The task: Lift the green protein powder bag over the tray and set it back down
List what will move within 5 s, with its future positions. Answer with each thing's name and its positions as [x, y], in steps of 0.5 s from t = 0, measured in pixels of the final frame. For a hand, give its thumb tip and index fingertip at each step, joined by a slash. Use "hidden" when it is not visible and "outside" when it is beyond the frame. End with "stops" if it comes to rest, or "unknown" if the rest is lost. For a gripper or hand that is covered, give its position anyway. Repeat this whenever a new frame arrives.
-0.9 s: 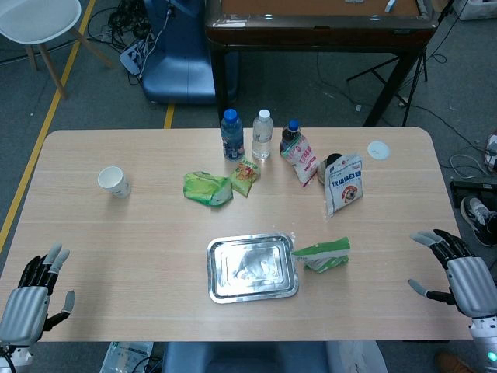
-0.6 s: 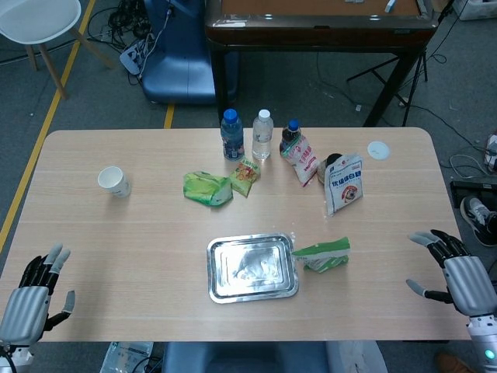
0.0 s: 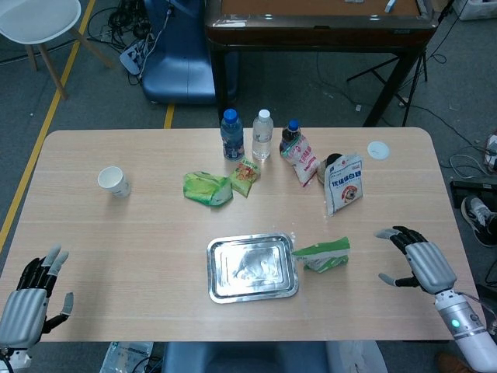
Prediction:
green and white protein powder bag: [324, 255] [324, 255] [324, 255] [323, 255] [324, 256] [318, 252] [305, 256] [295, 264] [291, 265] [294, 265] [302, 255]
right robot hand: [380, 275]/[375, 235] [353, 274]/[346, 237] [336, 275]/[334, 242] [330, 273]/[329, 246] [326, 272]/[325, 249] [328, 271]/[324, 251] [320, 274]/[314, 253] [313, 279]/[302, 258] [308, 278]/[296, 258] [308, 277]/[297, 257] [315, 269]/[305, 249]

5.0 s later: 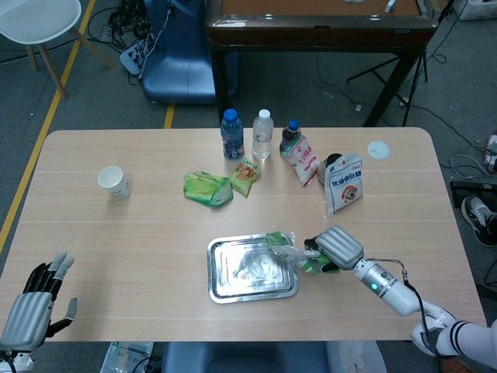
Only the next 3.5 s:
green and white protein powder bag: [302, 255] [305, 248] [303, 249] [313, 259] [320, 260] stops
right robot hand: [315, 269]/[305, 249] [318, 264]/[312, 245] [315, 268]/[311, 246] [322, 274]/[320, 249] [334, 282]/[329, 247] [347, 285]/[342, 248] [374, 281]/[371, 247] [398, 279]/[397, 245]

